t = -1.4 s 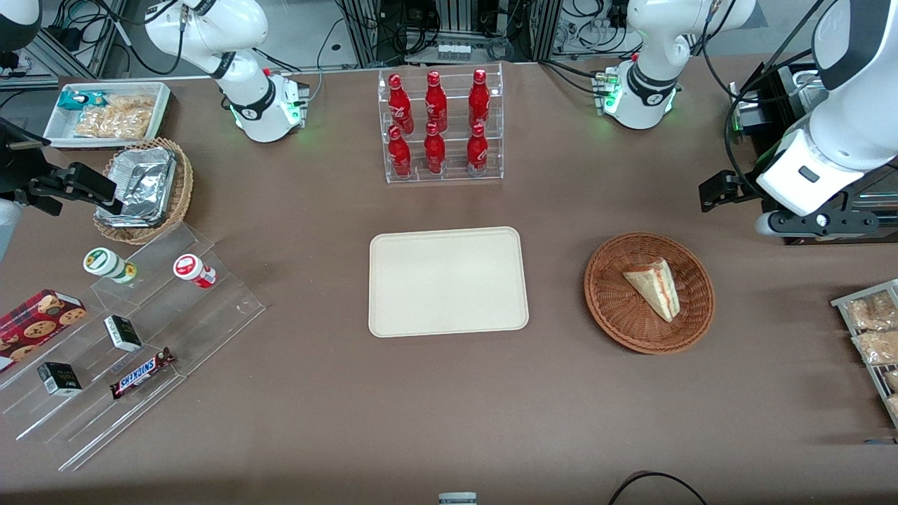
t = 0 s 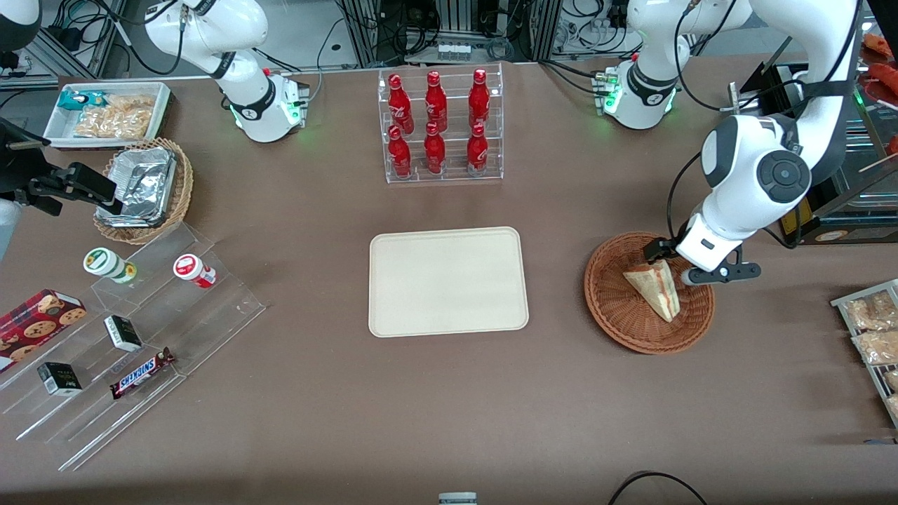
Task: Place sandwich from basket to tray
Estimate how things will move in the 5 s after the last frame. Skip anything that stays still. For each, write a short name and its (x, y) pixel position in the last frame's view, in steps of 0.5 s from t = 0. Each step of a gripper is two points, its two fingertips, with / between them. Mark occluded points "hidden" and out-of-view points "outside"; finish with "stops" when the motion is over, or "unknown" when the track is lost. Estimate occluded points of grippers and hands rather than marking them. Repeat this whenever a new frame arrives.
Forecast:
triangular sandwich: (655, 288) (655, 291) (655, 292) (658, 293) (645, 293) (590, 293) (523, 294) (478, 292) (458, 291) stops
gripper: (653, 260)/(694, 256) (651, 276)/(681, 255) (644, 285)/(670, 261) (648, 282)/(659, 272) (655, 276)/(664, 271) (592, 273)/(599, 272) (513, 278)/(519, 277) (465, 274)/(471, 273) (457, 276)/(463, 275) (444, 278)/(465, 273) (454, 276)/(494, 264)

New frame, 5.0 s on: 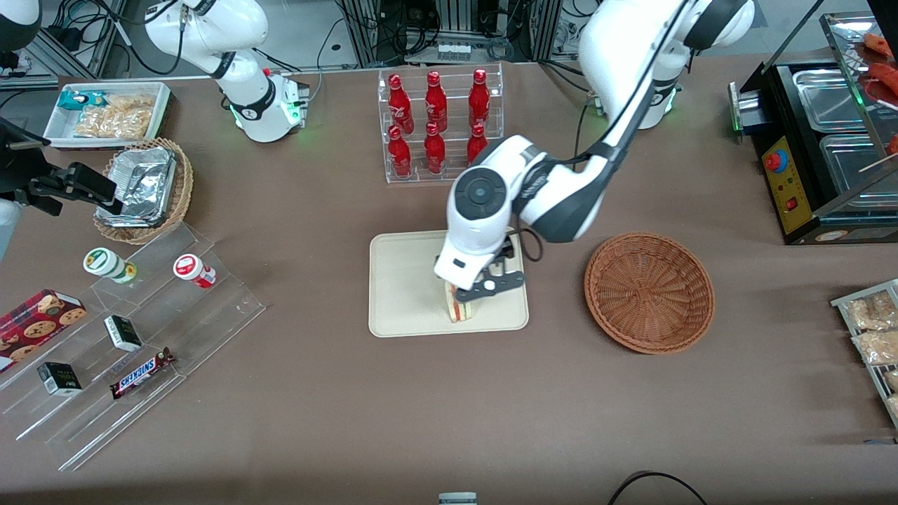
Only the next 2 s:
gripper: (456, 276)/(496, 264) (538, 290)/(578, 272) (605, 282)/(649, 267) (667, 242)/(716, 231) (712, 209)/(768, 205)

